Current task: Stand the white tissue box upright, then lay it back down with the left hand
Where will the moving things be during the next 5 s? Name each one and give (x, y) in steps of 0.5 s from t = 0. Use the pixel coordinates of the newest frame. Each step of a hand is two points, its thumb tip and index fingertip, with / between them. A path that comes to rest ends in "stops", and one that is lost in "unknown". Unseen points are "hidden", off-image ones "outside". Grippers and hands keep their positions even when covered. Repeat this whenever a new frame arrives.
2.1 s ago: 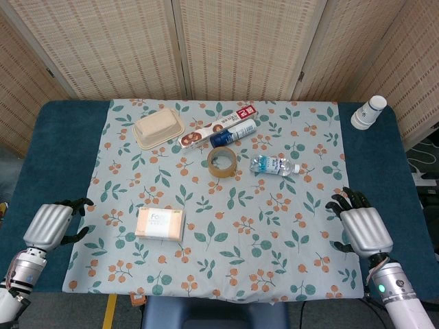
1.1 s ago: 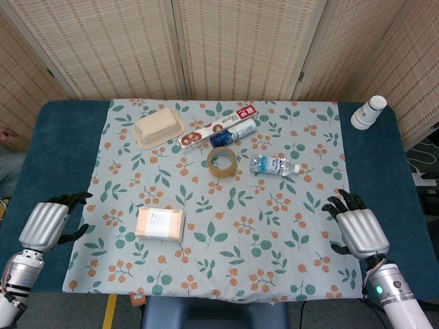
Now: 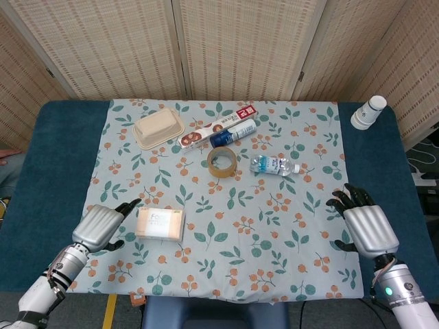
white tissue box: (160, 224) (160, 224) (160, 224) (160, 224) (159, 225) (160, 225) (183, 207) (192, 187) (183, 188) (176, 187) (173, 190)
left robot hand: (124, 242)/(141, 199) (142, 249)/(159, 208) (160, 245)/(177, 203) (172, 240)/(186, 203) (172, 240)/(184, 206) (173, 239)/(182, 210) (186, 223)/(194, 189) (192, 202)/(180, 170) (184, 201)/(168, 173) (178, 200)/(163, 173) (176, 203)/(160, 176)

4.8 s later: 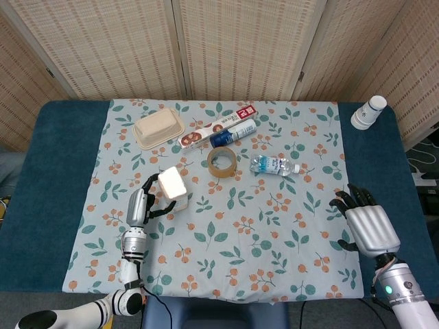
left robot hand: (176, 202)/(160, 175) (176, 206)/(160, 178) (172, 208)/(153, 169) (155, 208)/(136, 167) (140, 202)/(130, 169) (158, 210)/(160, 164) (176, 215)/(184, 165) (180, 211)/(185, 162) (178, 206)/(178, 159) (179, 208)/(177, 162) (178, 208)/(176, 162)
right robot hand: (338, 241)/(329, 204) (337, 242)/(329, 205) (337, 242)/(329, 205) (330, 242)/(321, 204) (322, 245)/(311, 208) (325, 245)/(314, 207) (326, 245)/(315, 206) (326, 245)/(316, 207) (327, 245)/(317, 206) stops

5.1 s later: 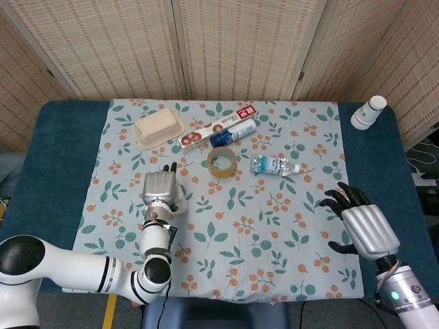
white tissue box: (171, 193) (171, 193) (170, 194) (176, 186) (189, 171) (180, 179) (176, 187) (177, 199) (177, 204) (175, 208) (174, 208)
left robot hand: (178, 208)/(176, 162) (174, 207)/(172, 163) (171, 208)/(171, 171) (176, 199)/(174, 163) (182, 187)/(175, 155) (171, 198)/(163, 166) (169, 204)/(158, 174) (170, 215)/(162, 185) (169, 221)/(160, 191) (168, 224)/(155, 186) (159, 225)/(146, 181)

